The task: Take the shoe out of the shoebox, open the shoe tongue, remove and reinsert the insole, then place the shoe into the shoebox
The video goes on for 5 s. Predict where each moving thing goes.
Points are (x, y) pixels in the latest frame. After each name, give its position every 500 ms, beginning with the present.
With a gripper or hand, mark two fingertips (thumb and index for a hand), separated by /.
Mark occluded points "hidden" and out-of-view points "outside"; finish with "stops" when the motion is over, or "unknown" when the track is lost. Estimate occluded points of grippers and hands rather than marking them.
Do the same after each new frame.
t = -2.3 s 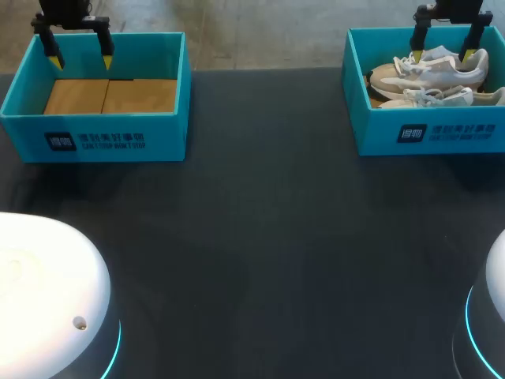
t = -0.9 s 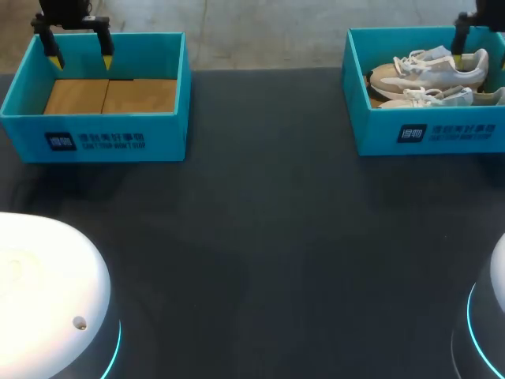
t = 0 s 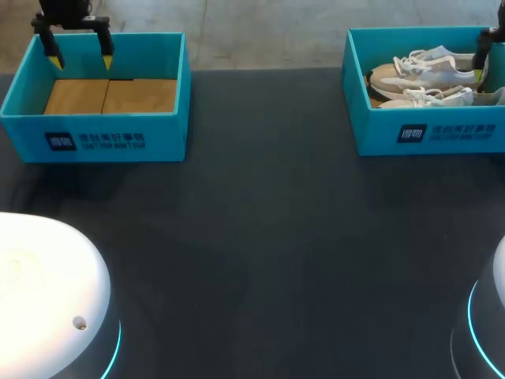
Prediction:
white sneaker: (444, 108) (444, 108) (444, 108) (444, 108) (444, 108) (443, 108) (443, 105) (450, 94) (455, 69) (453, 52) (452, 51)
robot's right gripper: (480, 79)/outside (484, 86)/outside (489, 96)/outside (492, 97)/outside (490, 105)/outside (490, 114)/outside (499, 112)/outside outside outside outside outside

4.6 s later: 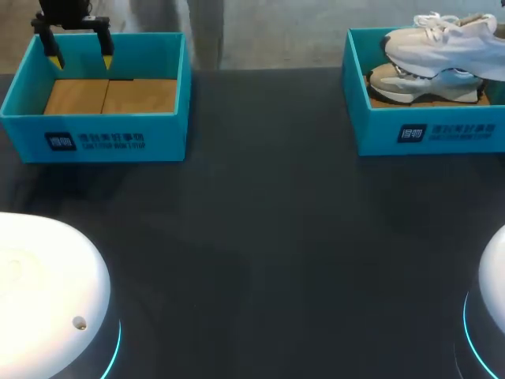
white sneaker: (452, 50) (452, 51) (439, 59) (413, 74) (374, 97) (331, 125) (294, 156) (282, 174) (269, 204) (258, 225) (253, 231)
robot's right gripper: outside outside outside (486, 62)/(493, 62) (448, 85)/(454, 85) (410, 117)/(417, 116) (377, 147)/(384, 147) (364, 166)/(371, 166) (348, 195)/(354, 195) (331, 217)/(337, 216) (318, 222)/(333, 220)

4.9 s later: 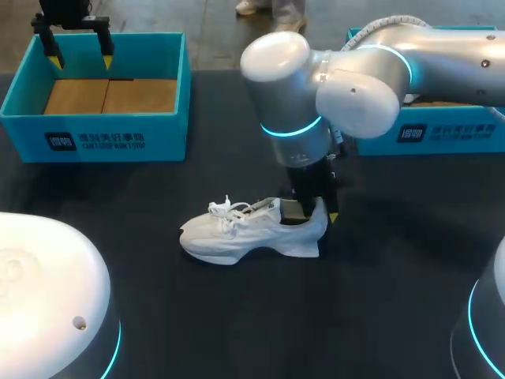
robot's right gripper: (320, 221)/(330, 220) (301, 212)/(342, 206) (319, 185)/(365, 178) (314, 161)/(356, 148) (324, 157)/(353, 130) (333, 163)/(344, 125) (351, 178)/(349, 139) (377, 190)/(371, 153) (385, 209)/(377, 173) (386, 213)/(380, 178) (388, 215)/(382, 180)

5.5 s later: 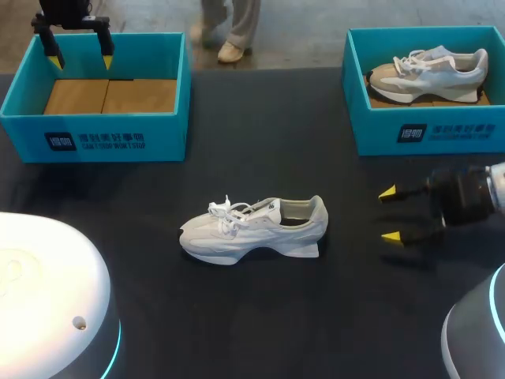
human hand: outside outside outside outside outside outside outside (458, 14)/(462, 20) (467, 20)/(472, 24) (471, 21)/(477, 24) (475, 23)/(483, 25)
robot's left gripper: (65, 66)/(106, 65) (65, 66)/(106, 65) (65, 66)/(106, 65) (65, 66)/(106, 65) (65, 66)/(106, 65) (65, 66)/(106, 65) (65, 66)/(106, 65) (65, 66)/(106, 65) (65, 66)/(106, 65) (71, 68)/(112, 65) (95, 74)/(137, 69)
robot's right gripper: (383, 236)/(381, 202) (379, 237)/(378, 204) (351, 236)/(353, 203) (325, 237)/(328, 205) (315, 241)/(318, 209) (305, 244)/(307, 213) (299, 246)/(301, 214) stops

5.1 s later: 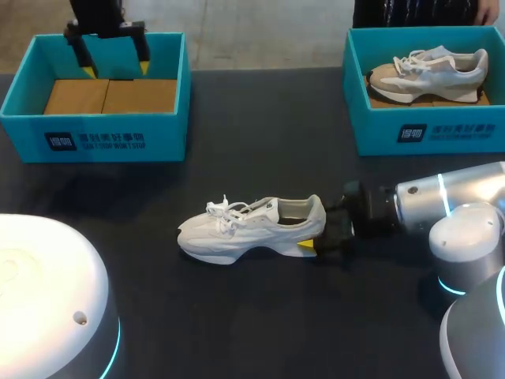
robot's left gripper: (100, 76)/(143, 71) (143, 91)/(186, 87) (175, 127)/(220, 123) (207, 166)/(251, 165) (227, 179)/(269, 183) (244, 190)/(286, 195) (244, 203)/(286, 209) (242, 208)/(283, 215) (243, 211)/(284, 217) (241, 210)/(281, 216) (231, 208)/(270, 213)

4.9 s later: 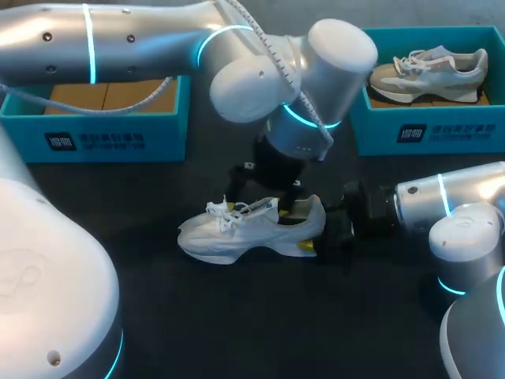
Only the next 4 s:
robot's left gripper: (232, 209)/(272, 214) (240, 209)/(257, 210) (236, 202)/(238, 202) (211, 202)/(213, 202) (189, 221)/(202, 218) (170, 231)/(209, 222) (176, 216)/(217, 209) (191, 180)/(235, 184) (206, 159)/(242, 178)

